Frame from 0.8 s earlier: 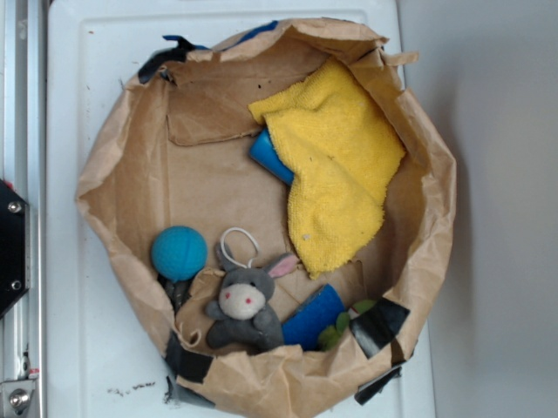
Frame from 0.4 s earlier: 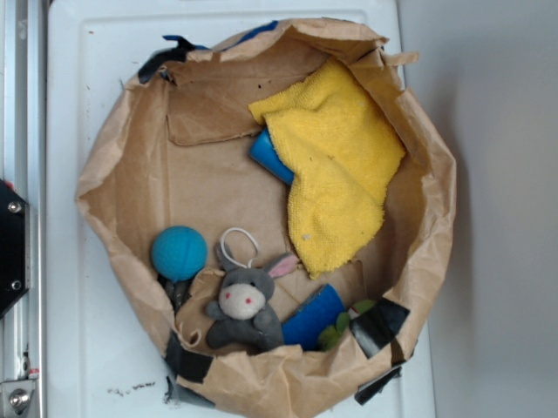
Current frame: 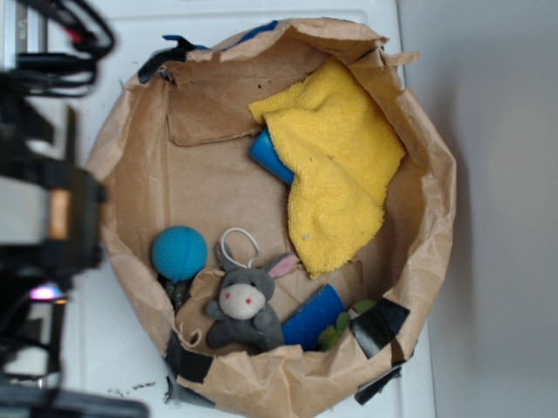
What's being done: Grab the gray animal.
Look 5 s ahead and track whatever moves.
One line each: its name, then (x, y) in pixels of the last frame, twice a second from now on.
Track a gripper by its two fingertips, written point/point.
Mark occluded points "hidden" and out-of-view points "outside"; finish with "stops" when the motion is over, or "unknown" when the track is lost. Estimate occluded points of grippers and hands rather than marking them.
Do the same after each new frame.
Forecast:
robot's right gripper: (68, 172)/(53, 317) (233, 191)/(186, 302) (274, 198)/(226, 290) (275, 198)/(227, 290) (309, 208)/(246, 289) (343, 198)/(273, 266) (334, 214)/(269, 273) (289, 253)/(214, 300) (288, 263)/(211, 300) (286, 289)/(214, 312) (274, 288)/(219, 308)

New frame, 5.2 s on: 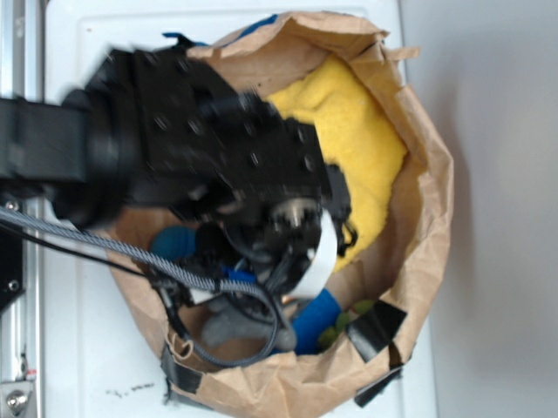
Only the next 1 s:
gray plush donkey: (247, 297) (245, 241) (244, 185)
robot's right gripper: (278, 267)/(223, 290) (274, 176)/(225, 227) (228, 156)/(219, 230)

